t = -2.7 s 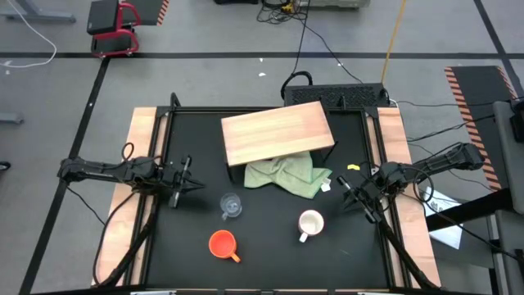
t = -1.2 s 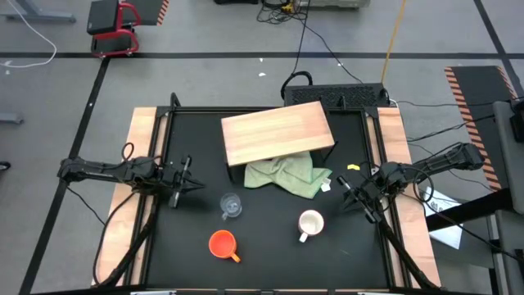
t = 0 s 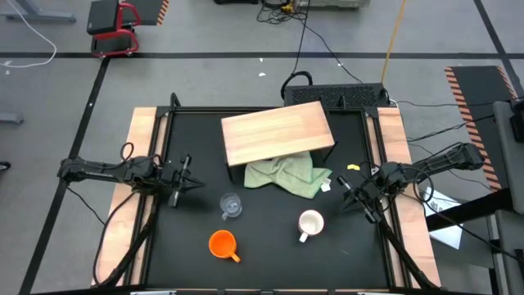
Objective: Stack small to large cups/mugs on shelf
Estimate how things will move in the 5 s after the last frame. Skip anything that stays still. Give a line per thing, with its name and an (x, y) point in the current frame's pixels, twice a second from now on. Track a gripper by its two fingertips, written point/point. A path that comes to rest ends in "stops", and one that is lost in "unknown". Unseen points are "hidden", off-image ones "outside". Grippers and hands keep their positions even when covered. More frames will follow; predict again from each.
left gripper: (206, 184)/(206, 185) (206, 180)/(206, 182) (214, 170)/(214, 171) (221, 184)/(221, 186) (225, 194)/(225, 196) (228, 193)/(227, 196) (232, 188)/(230, 194) (231, 188)/(229, 198) (231, 189)/(228, 201) stops

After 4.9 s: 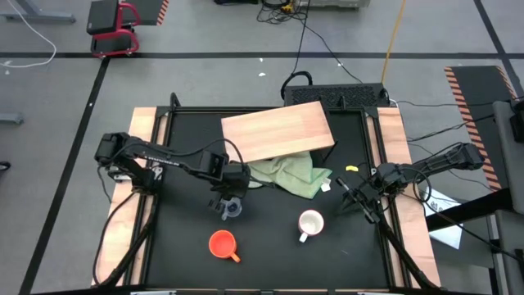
small clear plastic cup: (231, 206) (231, 206) (231, 206) (231, 206) (231, 205) (231, 203) (232, 202) (221, 195) (218, 200) (231, 180) (242, 148)
left gripper: (232, 192)/(229, 202) (232, 193)/(229, 203) (232, 195)/(229, 203) (231, 197)/(230, 201) (231, 196)/(231, 198) (232, 193)/(232, 196) (233, 191)/(232, 193) (223, 183)/(222, 185) (219, 187)/(218, 189) (227, 166)/(226, 169) (230, 137)/(231, 139)

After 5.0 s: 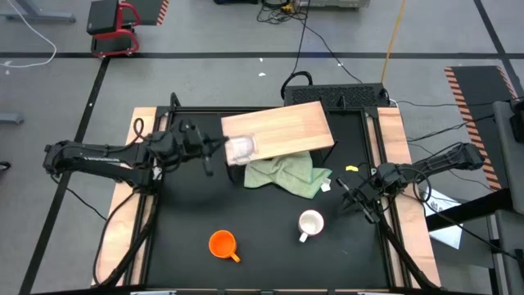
small clear plastic cup: (242, 148) (241, 128) (241, 122) (240, 124) (237, 135) (238, 141) stops
left gripper: (230, 137)/(231, 139) (230, 116)/(231, 119) (234, 111)/(235, 113) (235, 113)/(236, 115) (233, 124)/(234, 127) (234, 130)/(235, 133) (235, 131)/(236, 134) (234, 129)/(237, 136) (233, 128)/(237, 137) (231, 126)/(235, 136) (224, 121)/(228, 131)

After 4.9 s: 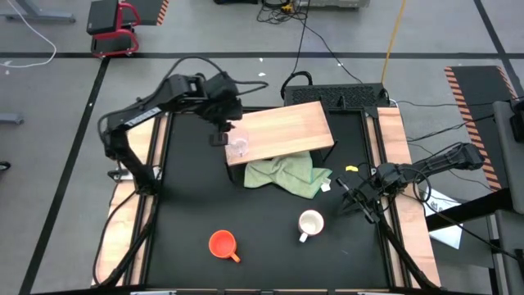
left gripper: (225, 120)/(229, 130) (219, 125)/(221, 135) (217, 129)/(218, 138) (215, 146)/(215, 150) (210, 167)/(210, 170) (208, 181)/(208, 183) (209, 189)/(209, 191) (200, 201)/(199, 203) (192, 214)/(191, 216) (196, 225)/(196, 227) (206, 232)/(205, 234)

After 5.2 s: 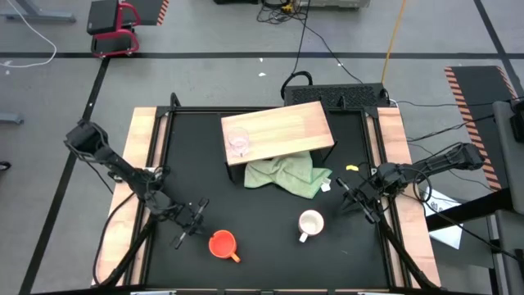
left gripper: (214, 235)/(213, 237) (224, 238)/(224, 239) (224, 237)/(223, 239) (224, 234)/(220, 239) (224, 234)/(218, 243) (225, 234)/(219, 243) stops

